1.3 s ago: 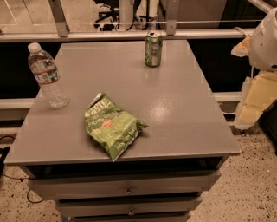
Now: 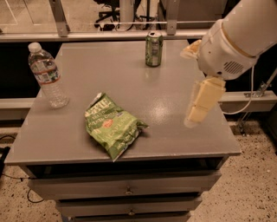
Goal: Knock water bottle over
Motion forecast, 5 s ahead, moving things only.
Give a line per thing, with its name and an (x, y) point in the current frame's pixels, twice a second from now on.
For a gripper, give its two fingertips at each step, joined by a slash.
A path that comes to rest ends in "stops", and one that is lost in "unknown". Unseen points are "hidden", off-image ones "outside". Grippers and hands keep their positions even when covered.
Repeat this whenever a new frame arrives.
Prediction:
clear plastic water bottle: (48, 77) (48, 77) (48, 77) (48, 77) (48, 77) (48, 77) (50, 75) (52, 71) (64, 58) (92, 47) (115, 54)
robot gripper: (189, 124)/(182, 54) (172, 123)/(164, 53) (144, 118)/(144, 50) (105, 108)/(108, 45) (72, 100)/(79, 42) (54, 95)/(63, 43) (48, 87)/(57, 47) (47, 78)/(55, 54) (56, 63)/(65, 46) (85, 55)/(92, 37) (109, 63)/(112, 46)

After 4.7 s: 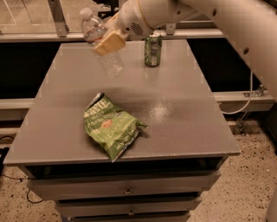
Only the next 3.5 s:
clear plastic water bottle: (102, 43) (121, 60) (127, 73) (126, 79) (127, 85) (126, 78) (128, 72) (129, 67)
robot gripper: (95, 52)/(101, 35) (117, 68)/(118, 51) (124, 80)/(122, 63) (123, 87)/(122, 69) (124, 92)/(122, 71) (127, 99)/(125, 62) (134, 100)/(132, 55) (139, 98)/(138, 51)

